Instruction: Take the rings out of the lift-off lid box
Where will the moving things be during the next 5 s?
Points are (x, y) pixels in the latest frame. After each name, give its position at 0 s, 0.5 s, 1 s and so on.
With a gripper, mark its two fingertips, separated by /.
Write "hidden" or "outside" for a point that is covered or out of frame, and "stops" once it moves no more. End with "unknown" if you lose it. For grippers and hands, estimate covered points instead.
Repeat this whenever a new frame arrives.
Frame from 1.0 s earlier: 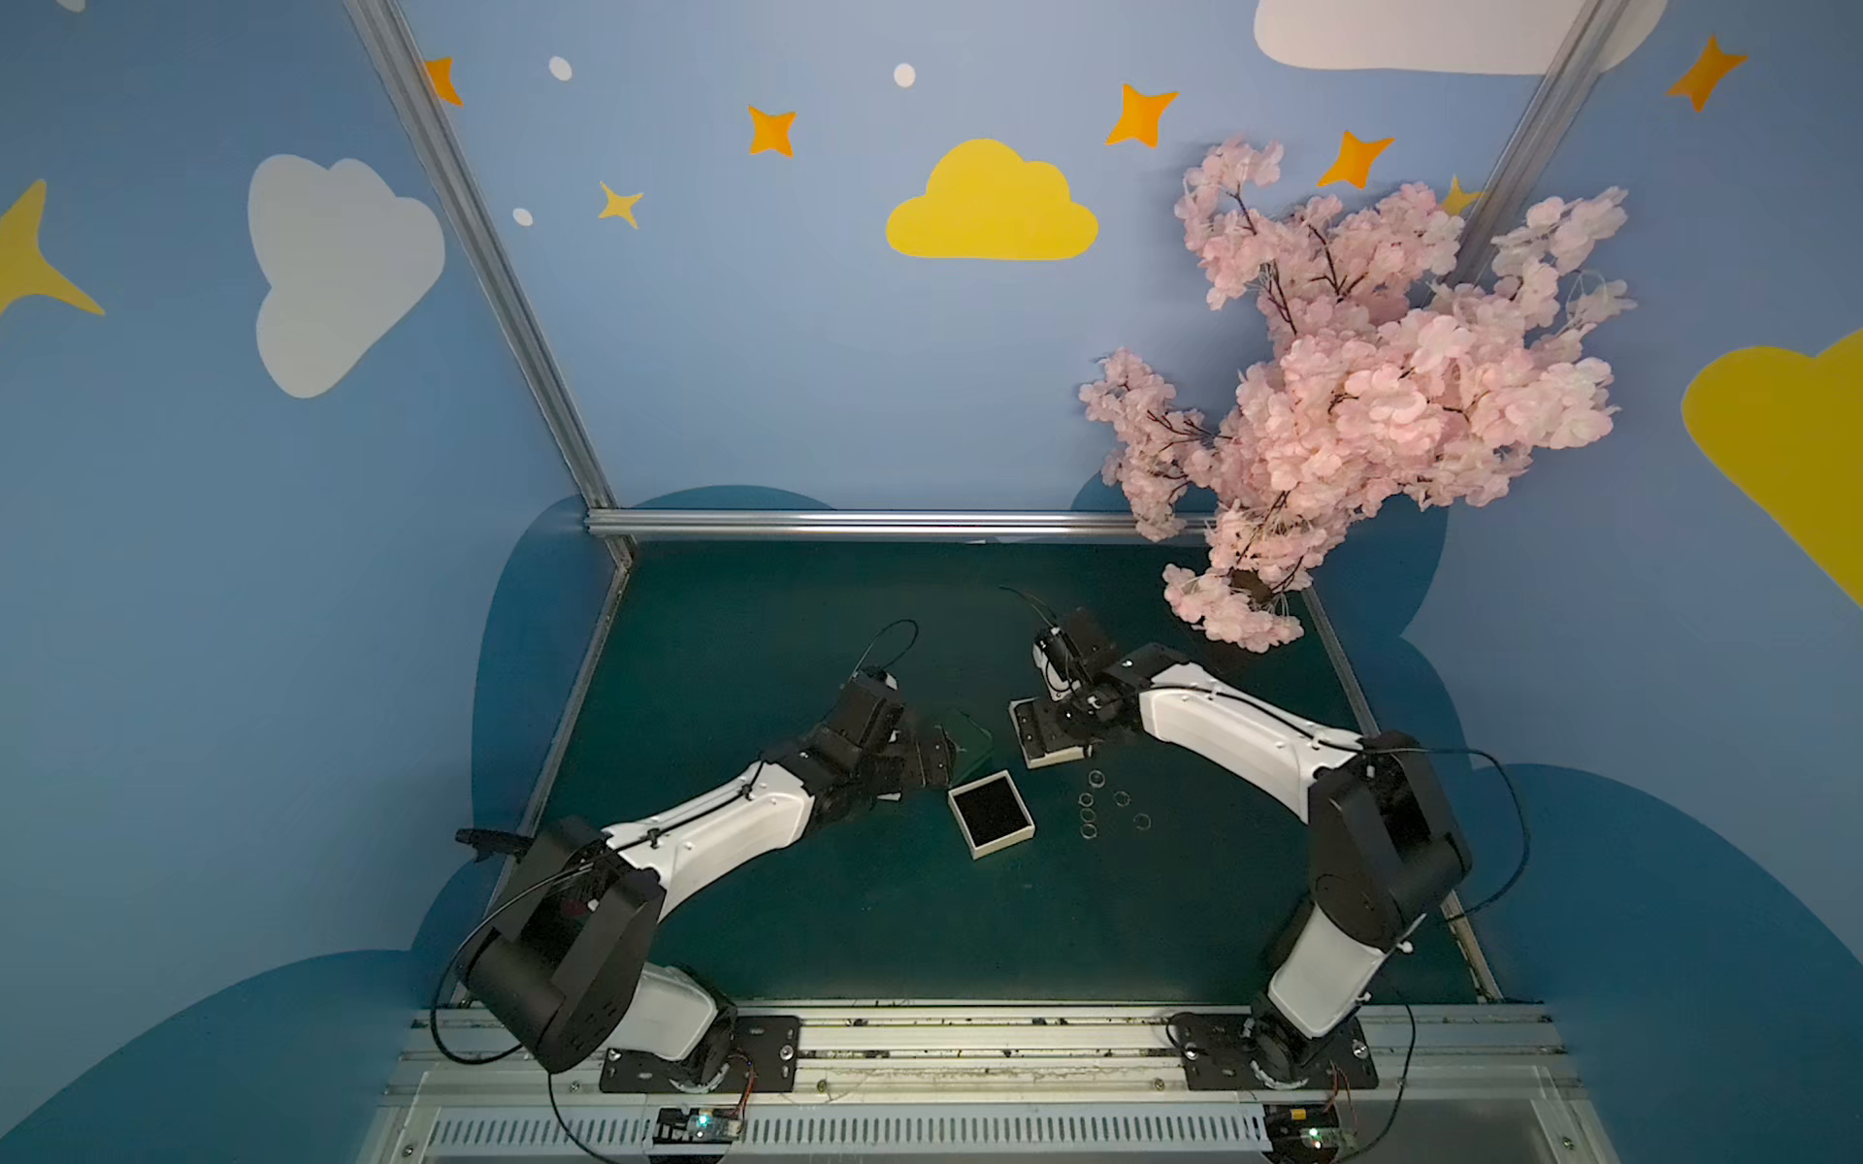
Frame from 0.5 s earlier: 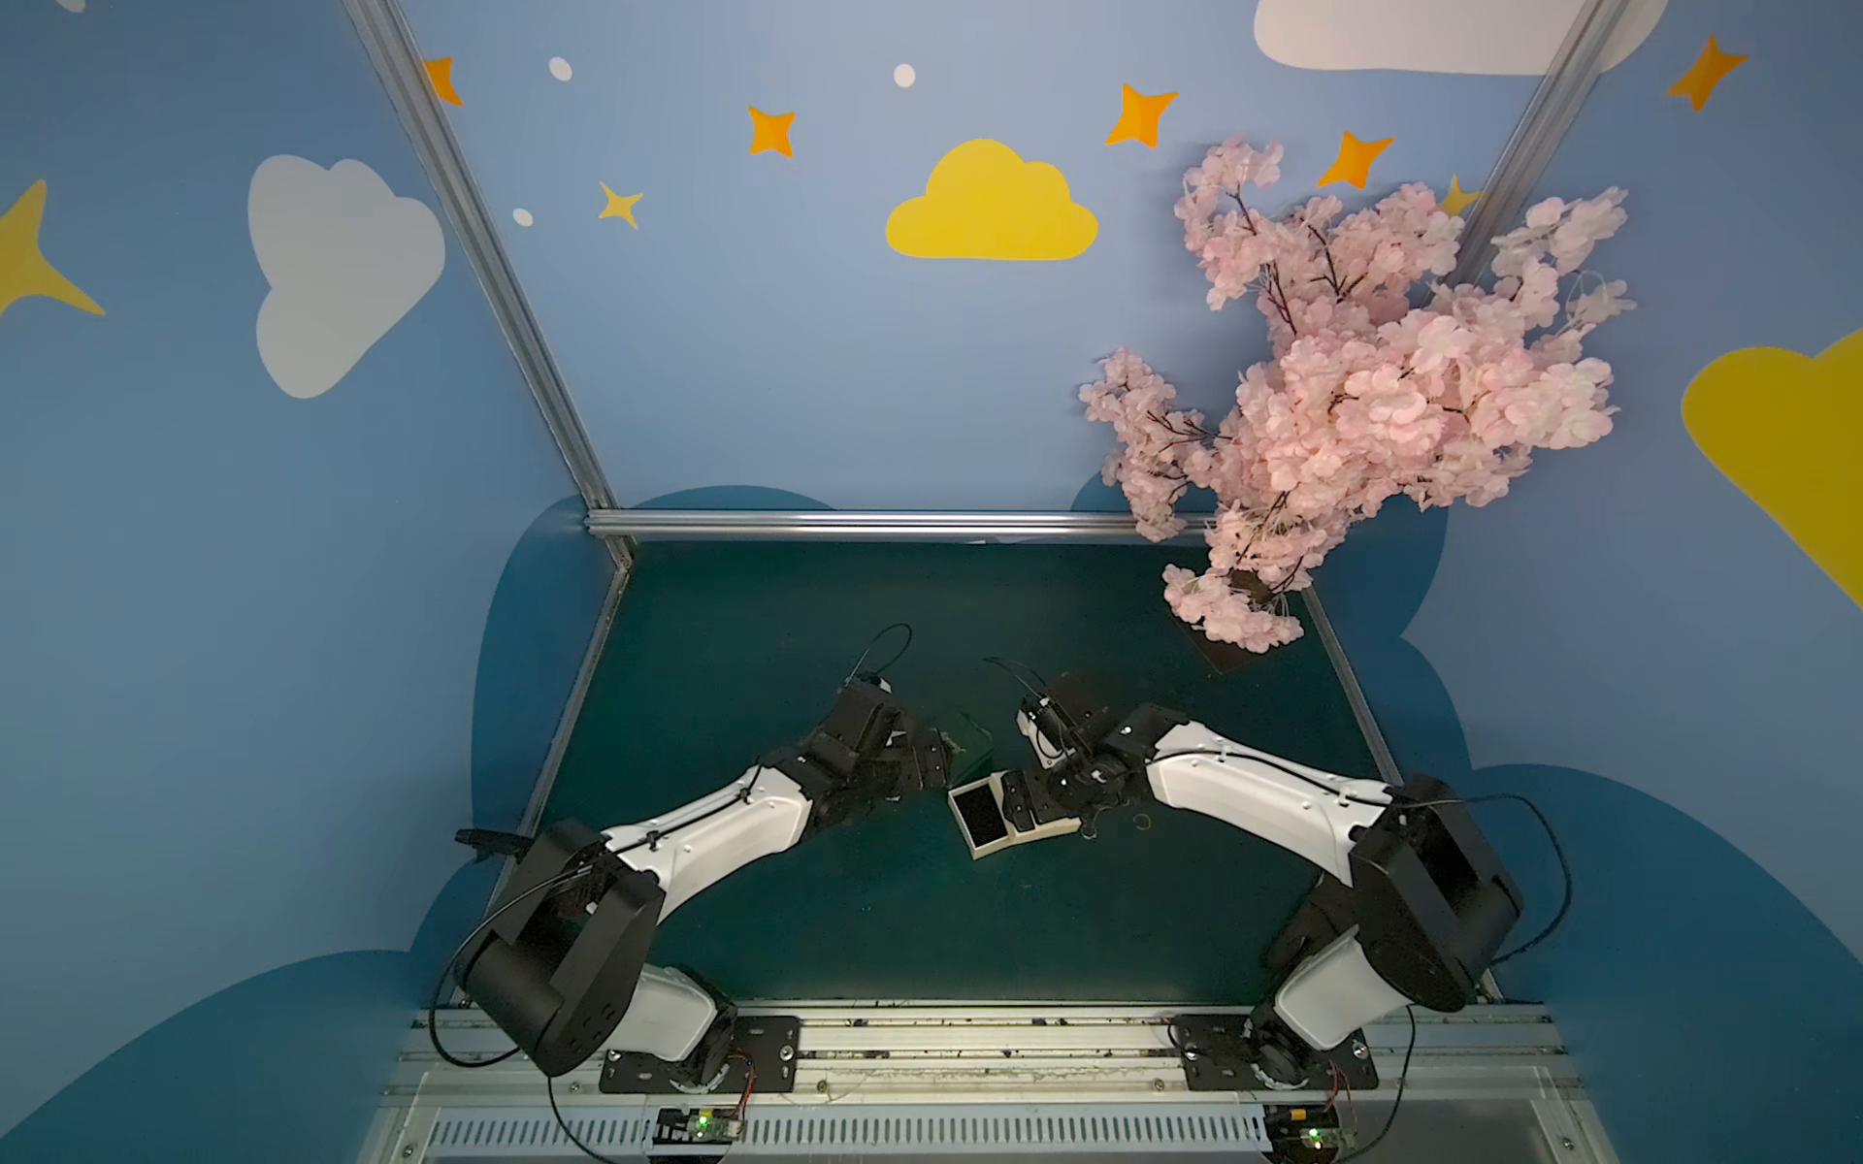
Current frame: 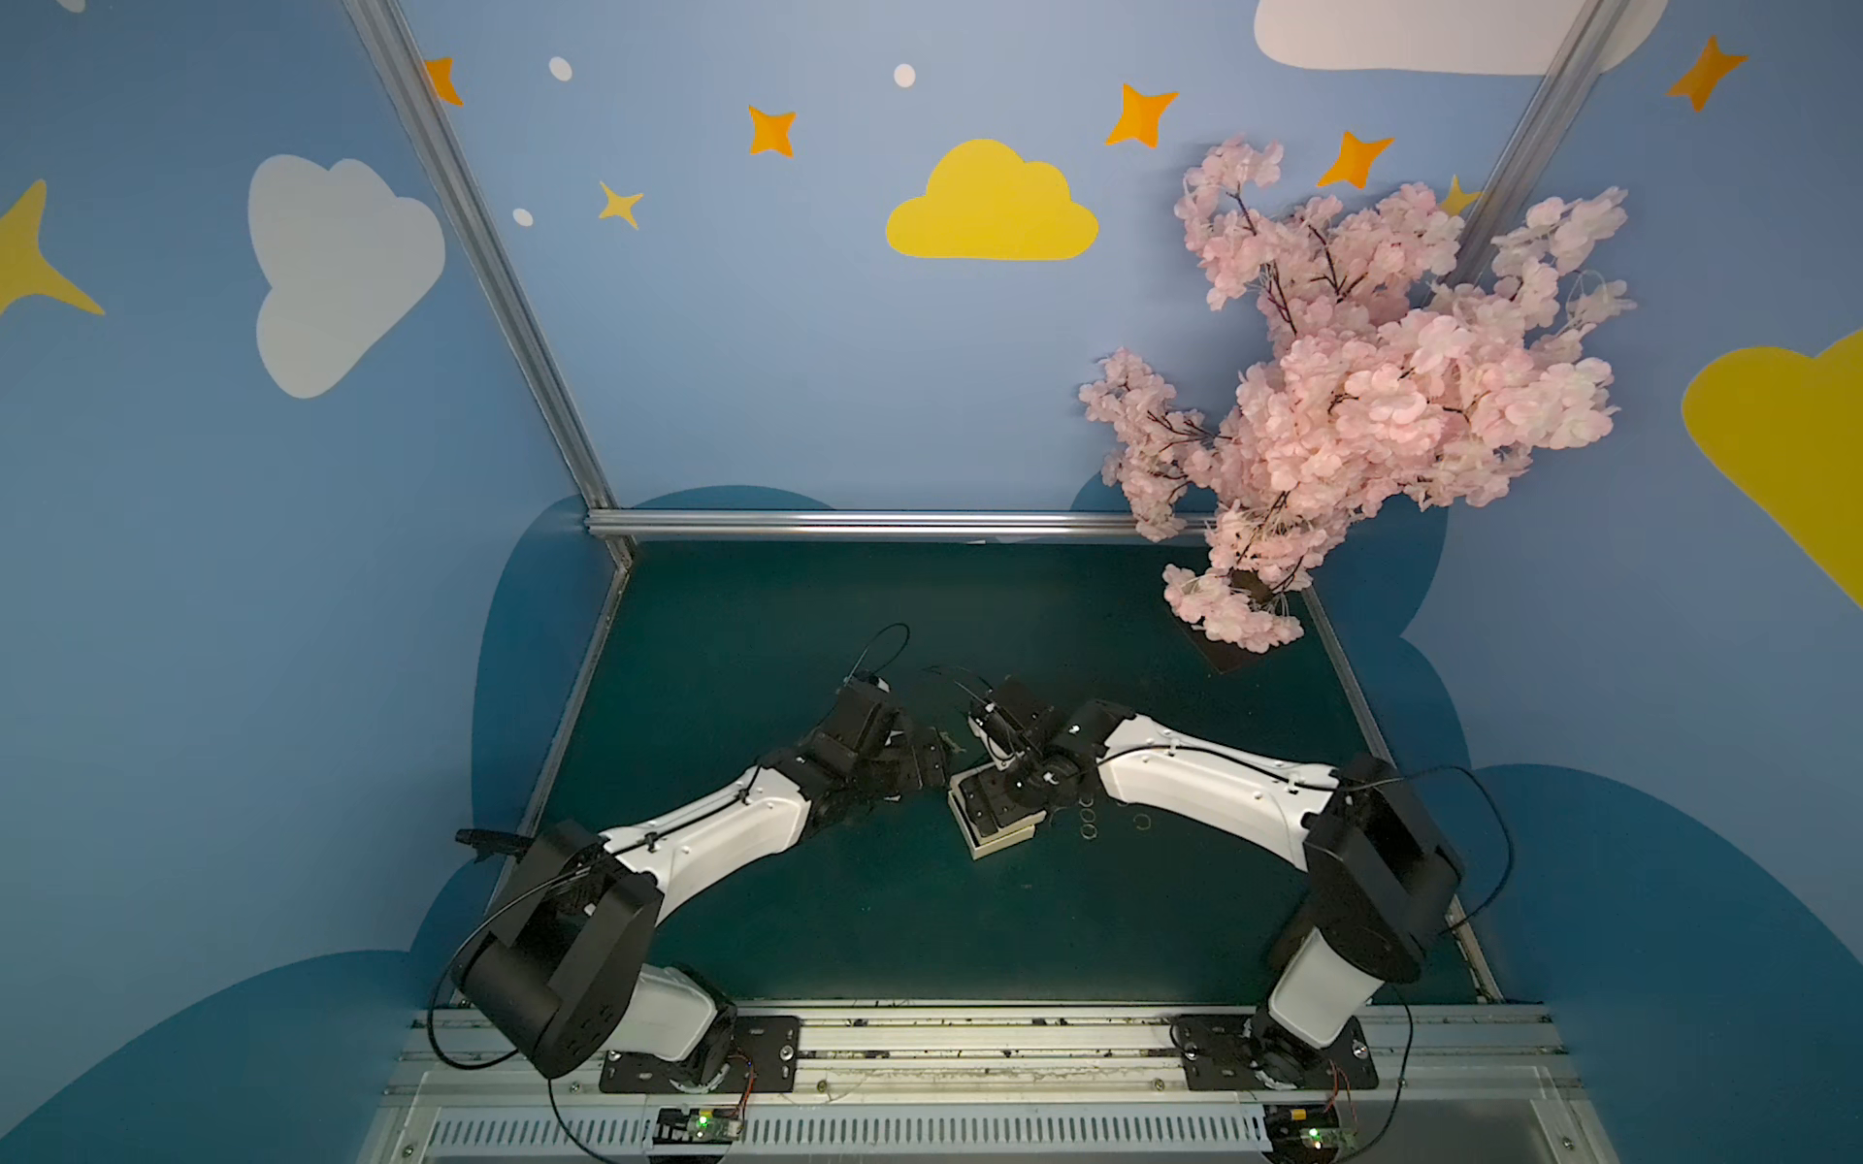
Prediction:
left gripper: (943, 742)/(946, 783) (943, 742)/(946, 783) (943, 742)/(946, 783) (943, 742)/(946, 783) (943, 742)/(946, 783) (941, 742)/(944, 783) (898, 702)/(908, 743) (768, 695)/(797, 722) (694, 711)/(760, 719) (672, 736)/(786, 725) (661, 733)/(777, 719)
right gripper: (967, 783)/(984, 832) (961, 792)/(981, 838) (958, 794)/(979, 841) (961, 794)/(981, 841) (975, 792)/(993, 841) (987, 780)/(1003, 832) (1020, 730)/(1030, 773) (1109, 701)/(1124, 736) (1168, 705)/(1210, 728) (1199, 725)/(1281, 733) (1188, 727)/(1295, 733)

